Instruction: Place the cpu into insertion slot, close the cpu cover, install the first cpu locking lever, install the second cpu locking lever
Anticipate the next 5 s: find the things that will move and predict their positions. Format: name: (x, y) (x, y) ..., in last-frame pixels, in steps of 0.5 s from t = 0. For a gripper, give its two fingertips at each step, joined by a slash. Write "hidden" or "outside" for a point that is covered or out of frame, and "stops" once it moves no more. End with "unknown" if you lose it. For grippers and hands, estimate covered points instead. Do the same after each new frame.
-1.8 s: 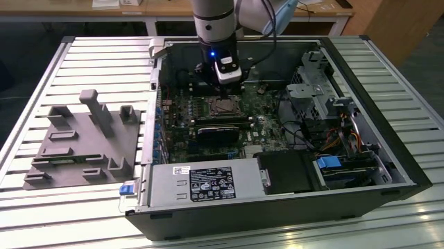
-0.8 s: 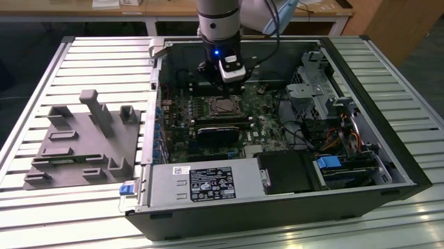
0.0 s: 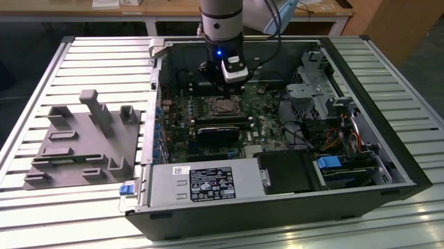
gripper: (227, 100)/(227, 100) (226, 100)/(226, 100) (227, 100)/(227, 100) (227, 100)/(227, 100) (227, 101)/(227, 100) (227, 101)/(227, 101) (228, 104)/(228, 104) (228, 107)/(228, 107) (229, 110)/(229, 110) stops

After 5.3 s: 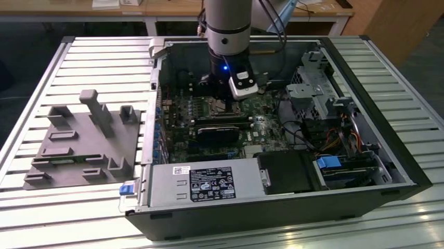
gripper: (229, 113)/(229, 113) (226, 114)/(226, 114) (223, 114)/(223, 114) (221, 115)/(221, 115) (221, 116)/(221, 116) (219, 117)/(219, 117) (218, 117)/(218, 117) (217, 117)/(216, 117) stops

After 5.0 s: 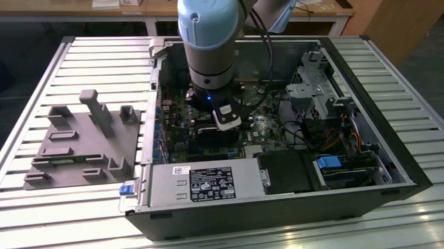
gripper: (215, 120)/(215, 120) (213, 119)/(213, 119) (213, 118)/(213, 118) (212, 119)/(212, 119) (212, 118)/(212, 118) (211, 117)/(211, 117) (211, 116)/(211, 116) (212, 111)/(211, 111) (212, 107)/(212, 107) (212, 105)/(212, 105) (213, 109)/(213, 109)

